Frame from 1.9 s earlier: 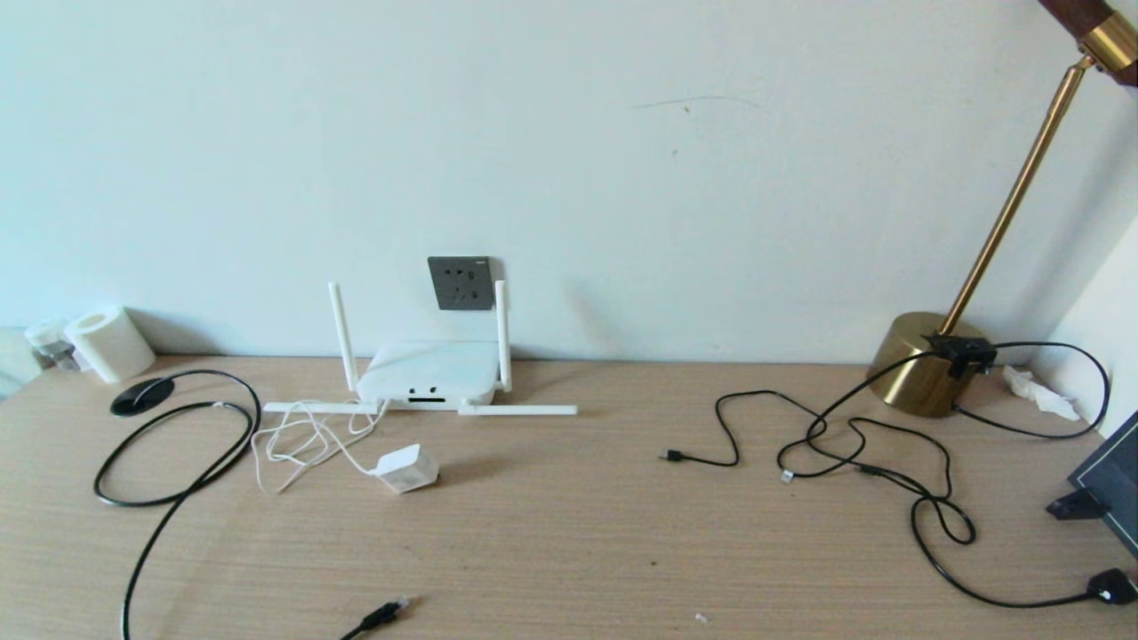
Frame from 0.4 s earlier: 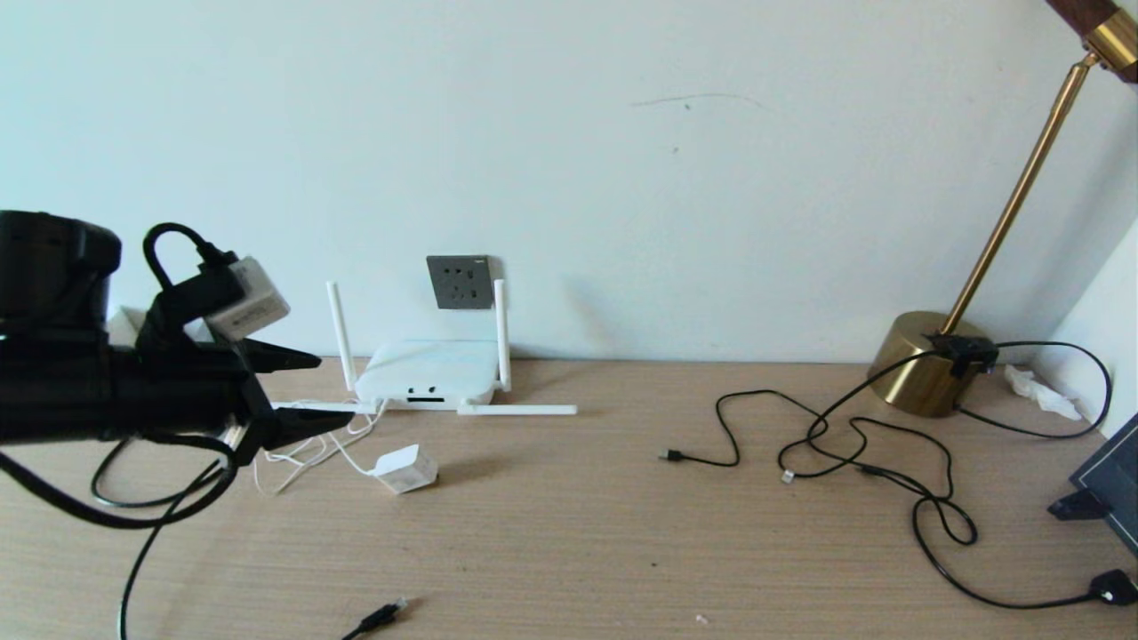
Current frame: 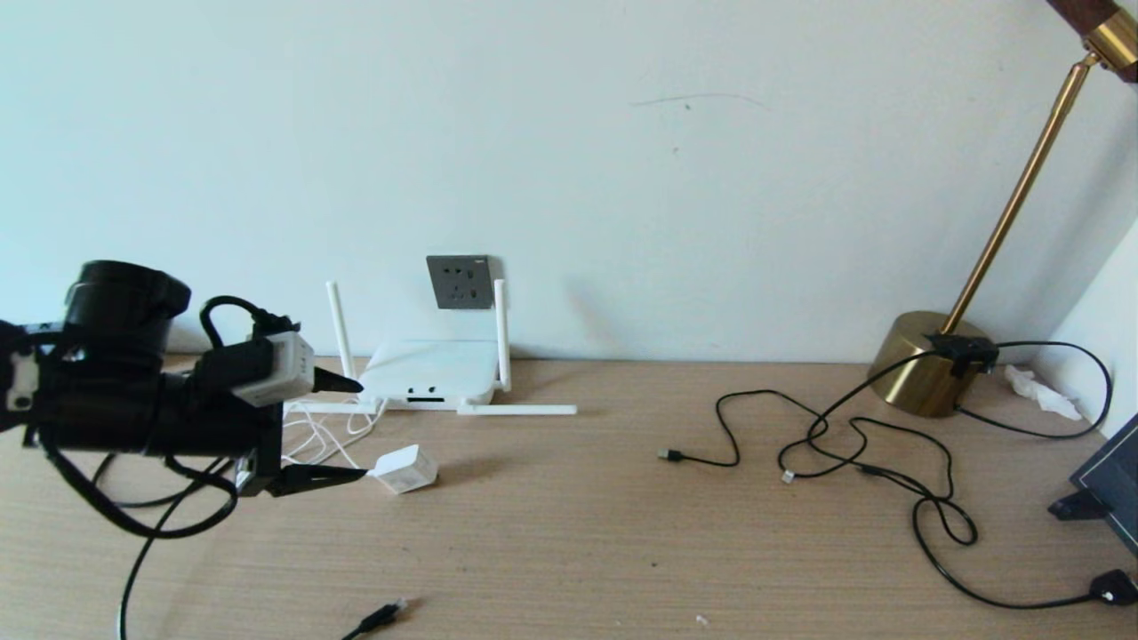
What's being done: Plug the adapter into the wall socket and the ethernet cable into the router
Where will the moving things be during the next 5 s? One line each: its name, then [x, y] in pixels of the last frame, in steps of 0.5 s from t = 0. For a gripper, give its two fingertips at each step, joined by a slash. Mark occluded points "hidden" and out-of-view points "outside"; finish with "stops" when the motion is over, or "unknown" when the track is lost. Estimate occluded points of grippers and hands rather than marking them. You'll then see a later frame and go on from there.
white power adapter: [405, 469] [405, 469] [405, 469] [405, 469] [405, 469] [405, 469] [407, 472] [410, 418] [369, 325] [363, 285] [387, 282]
left gripper: [365, 388]/[368, 473] [381, 406]/[376, 488] [405, 428]/[393, 510] [414, 433]/[400, 512] [420, 437]/[406, 513] [423, 442]/[410, 508] [415, 449]/[415, 492] [413, 404]/[422, 437] [377, 313]/[386, 329] [364, 276]/[381, 280] [373, 279]/[404, 276]

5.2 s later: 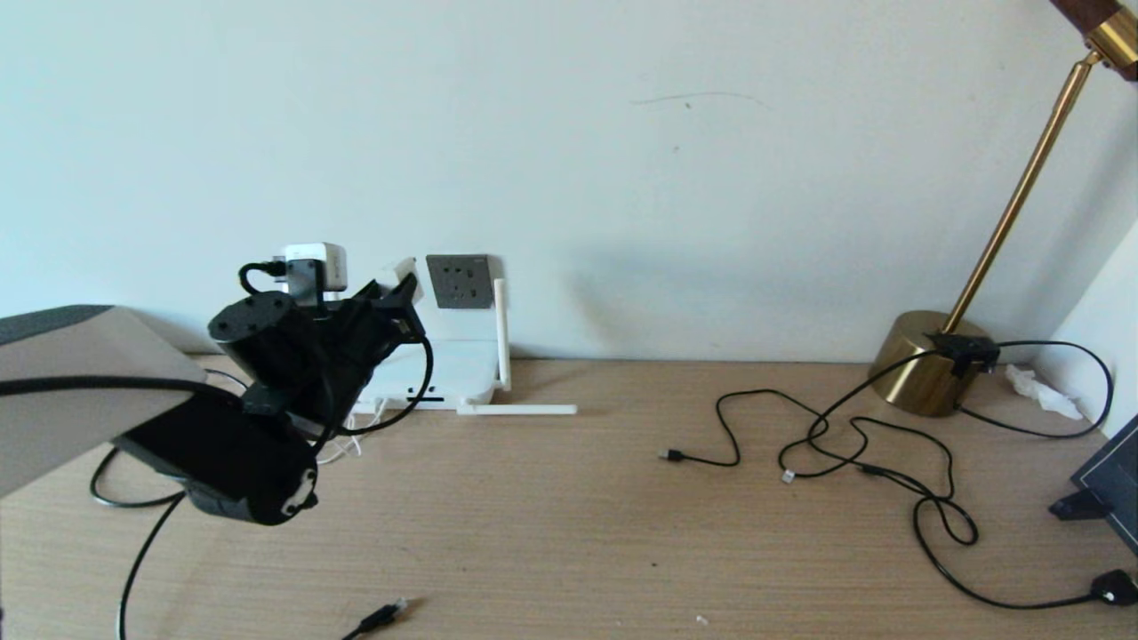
white power adapter: [396, 281] [420, 290] [427, 287] [431, 285] [433, 287] [441, 291] stops
left gripper: [377, 281]/[413, 274] [402, 290]/[434, 284] [410, 290]/[442, 284] [415, 288]/[447, 283] [417, 290]/[449, 285] [425, 294]/[457, 287] stops

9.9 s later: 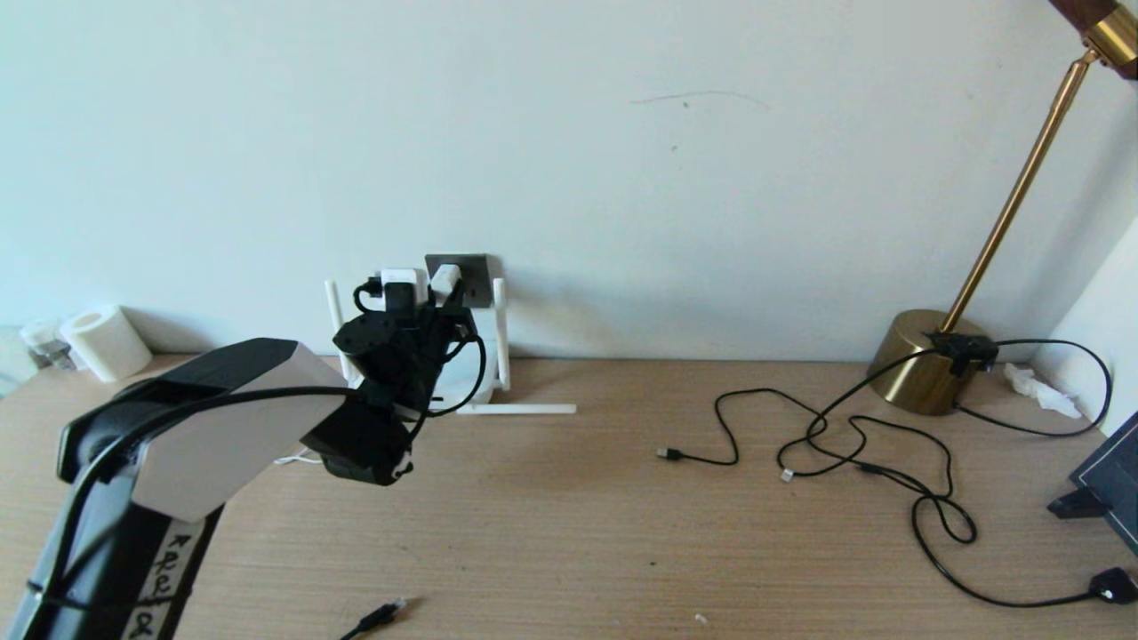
left gripper: [429, 288]/[462, 281] [412, 290]/[471, 283] [394, 262]/[464, 261] [376, 232]/[456, 239] [351, 309]/[422, 373] [329, 502]/[343, 574] outside outside outside [361, 580]/[349, 638] [375, 613]/[372, 626]

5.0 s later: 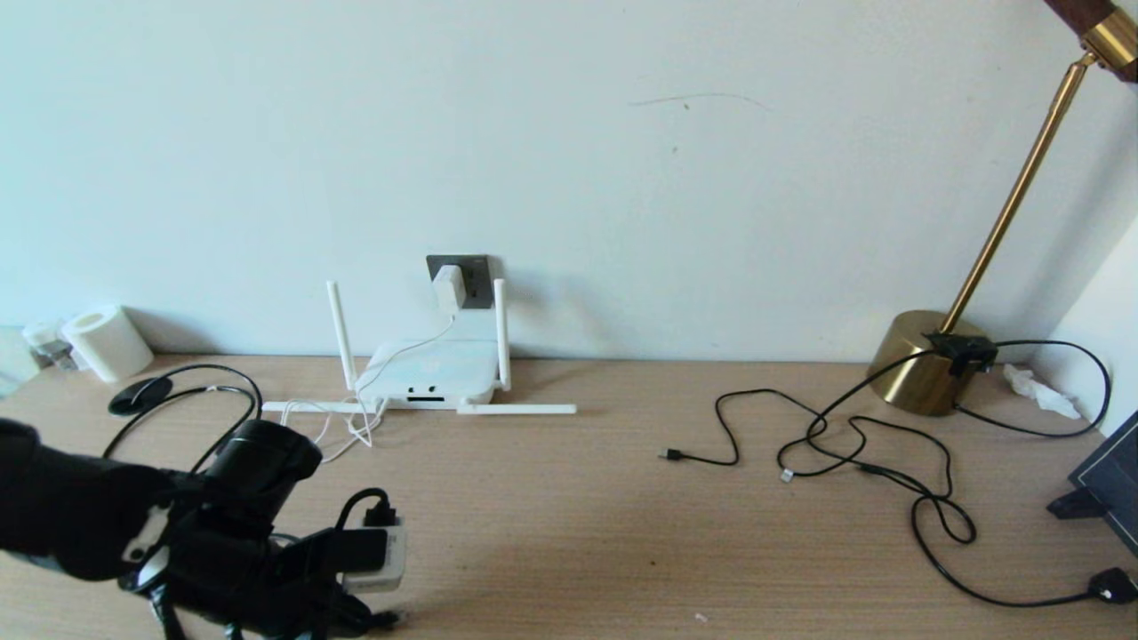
black ethernet cable: [199, 480] [225, 464] [270, 388] [285, 384] [300, 380] [312, 377] [320, 377] [327, 377] [331, 377] stops
left gripper: [375, 613]/[372, 626] [395, 531]/[392, 541] [484, 277]/[485, 288] [512, 266]/[514, 277] [540, 255]/[543, 265] [563, 250]/[567, 260] [577, 258]/[581, 267] [590, 263]/[594, 272] [600, 264]/[603, 273] [609, 265]/[613, 273] [617, 264]/[621, 273]
right gripper: outside outside outside outside outside outside outside [672, 292]/[701, 278] [654, 294]/[692, 275] [636, 296]/[683, 272] [627, 297]/[677, 270]

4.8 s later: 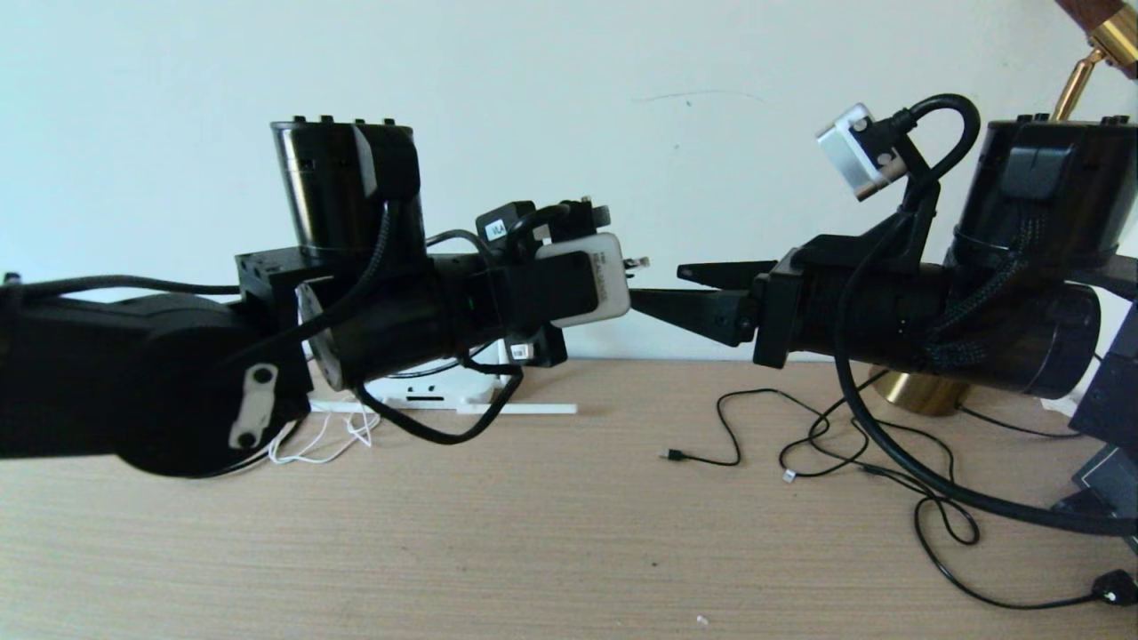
left gripper: [615, 265]/[619, 274] [620, 263]/[623, 272] [624, 262]/[628, 271] [629, 262]/[633, 271] [631, 263]/[635, 272] [629, 264]/[633, 273] [628, 265]/[631, 274] [630, 266]/[633, 275] [637, 268]/[640, 277] [637, 268]/[640, 277] [637, 262]/[644, 287]
right gripper: [626, 297]/[677, 270] [628, 296]/[675, 270] [630, 295]/[673, 270] [635, 292]/[669, 267] [639, 285]/[661, 268] [642, 280]/[653, 272] [644, 279]/[657, 271] [644, 281]/[672, 265] [647, 280]/[669, 260] [646, 272]/[658, 263] [645, 266]/[651, 262]

